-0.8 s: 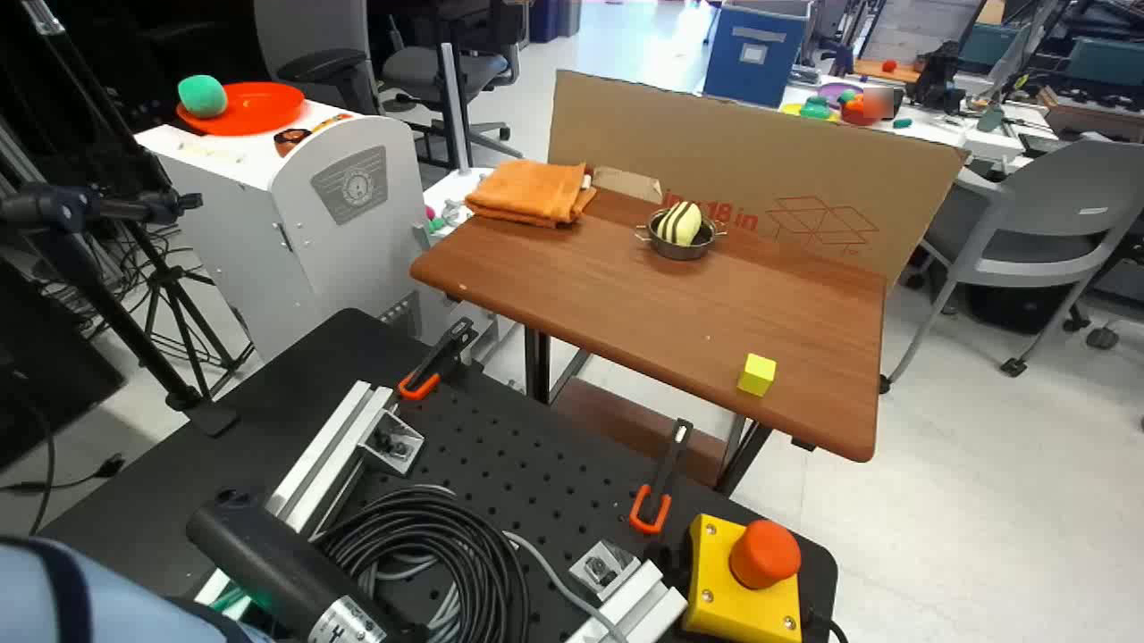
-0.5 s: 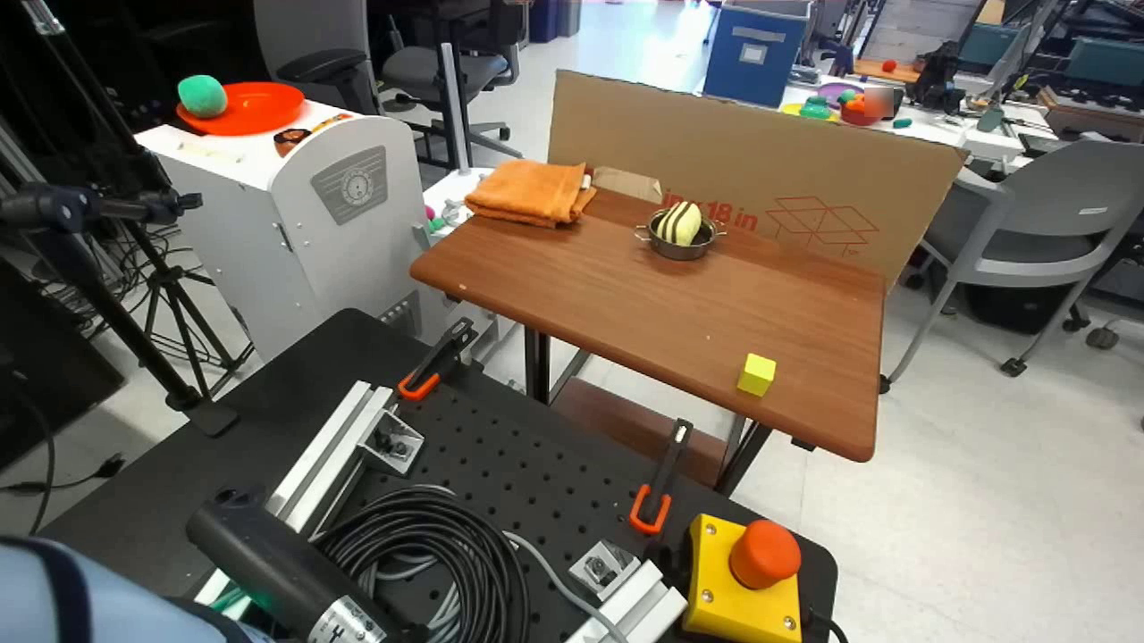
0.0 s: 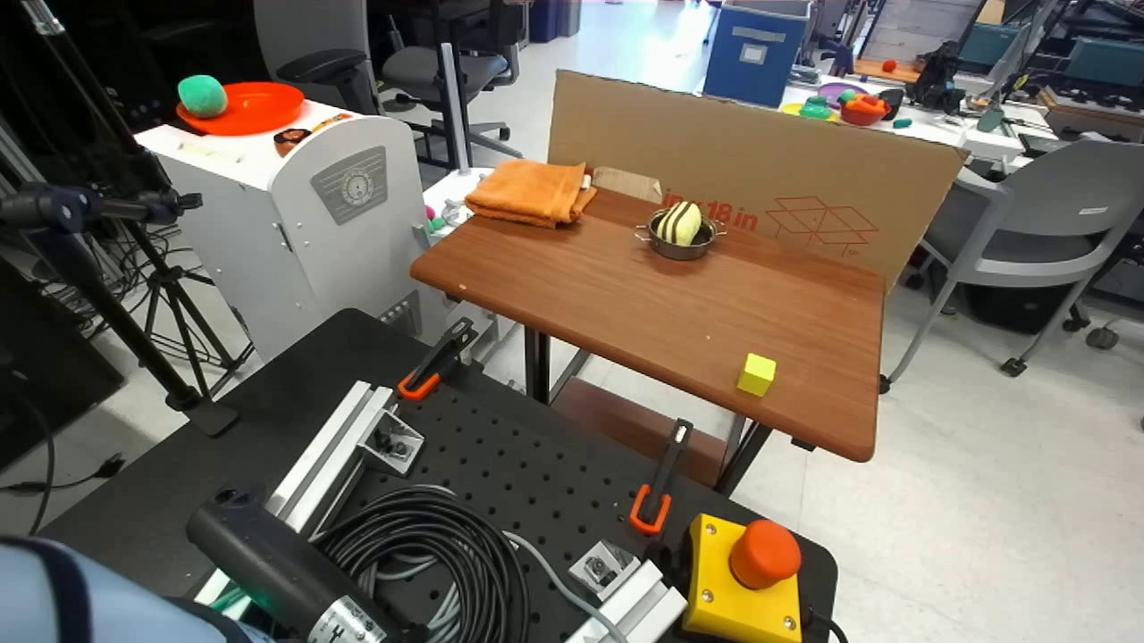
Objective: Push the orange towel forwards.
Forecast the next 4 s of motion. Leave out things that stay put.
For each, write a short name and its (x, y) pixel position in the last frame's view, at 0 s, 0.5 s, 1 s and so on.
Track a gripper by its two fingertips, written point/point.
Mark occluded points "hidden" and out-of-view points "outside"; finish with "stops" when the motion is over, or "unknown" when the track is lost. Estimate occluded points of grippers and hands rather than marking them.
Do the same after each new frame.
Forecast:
orange towel: (531, 191) (531, 191) (531, 191) (531, 191) (524, 204) (516, 217) (510, 229) (516, 235) (522, 240)
robot gripper: outside (452, 77)/(524, 89) (476, 105)/(539, 117) (502, 136)/(555, 146) (496, 167)/(548, 177) (488, 199)/(540, 207) (481, 225)/(533, 232) (478, 208)/(534, 216) (476, 192)/(536, 201)

